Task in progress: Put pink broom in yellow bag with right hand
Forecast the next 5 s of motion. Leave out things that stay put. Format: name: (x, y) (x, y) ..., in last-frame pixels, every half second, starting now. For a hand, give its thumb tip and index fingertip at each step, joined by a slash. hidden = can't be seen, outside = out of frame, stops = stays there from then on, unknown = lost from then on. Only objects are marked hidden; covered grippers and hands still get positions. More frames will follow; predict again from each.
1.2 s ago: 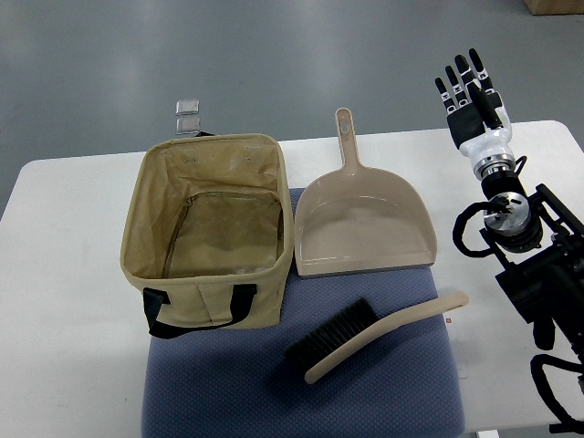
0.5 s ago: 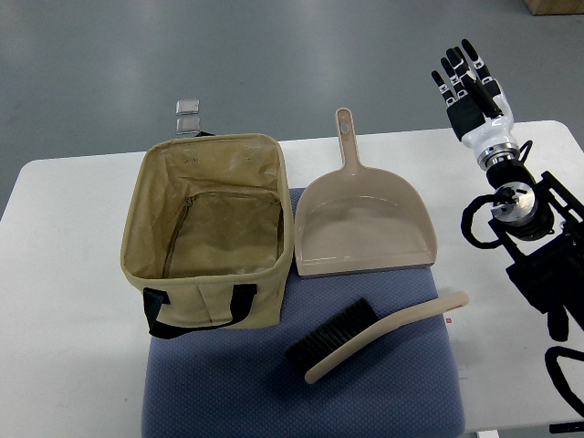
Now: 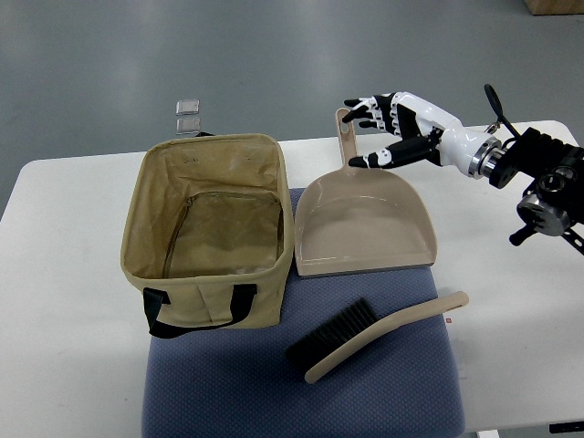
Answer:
pink broom with black bristles: (370, 335) (370, 335) (370, 335) (370, 335) (370, 335) (370, 332) (372, 292) (379, 199) (386, 106) (318, 127) (273, 166)
right robot hand: (351, 162)/(344, 120) (420, 278)/(391, 240) (417, 311)/(390, 275) (415, 331)/(389, 298) (412, 328)/(390, 302) (412, 317)/(394, 301) (419, 269)/(401, 258) (432, 176)/(413, 164) (445, 83)/(424, 70) (369, 101)/(350, 91) (317, 134)/(300, 127)

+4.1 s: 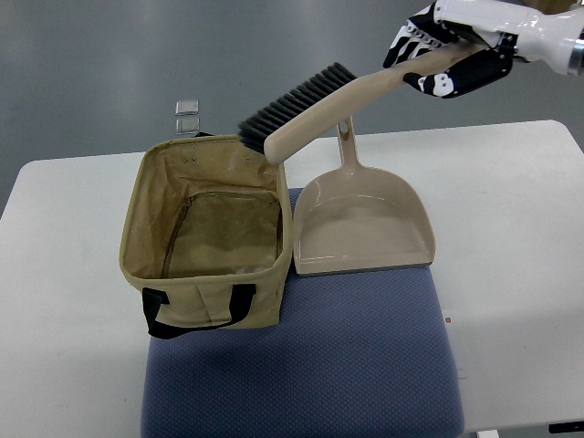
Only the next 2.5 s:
pink broom with black bristles: (349, 99) (305, 139) (260, 178) (228, 206) stops
right robot hand: (406, 78)/(385, 66) (354, 111)/(335, 102) (301, 144)/(285, 138) (265, 168)/(249, 163) outside outside

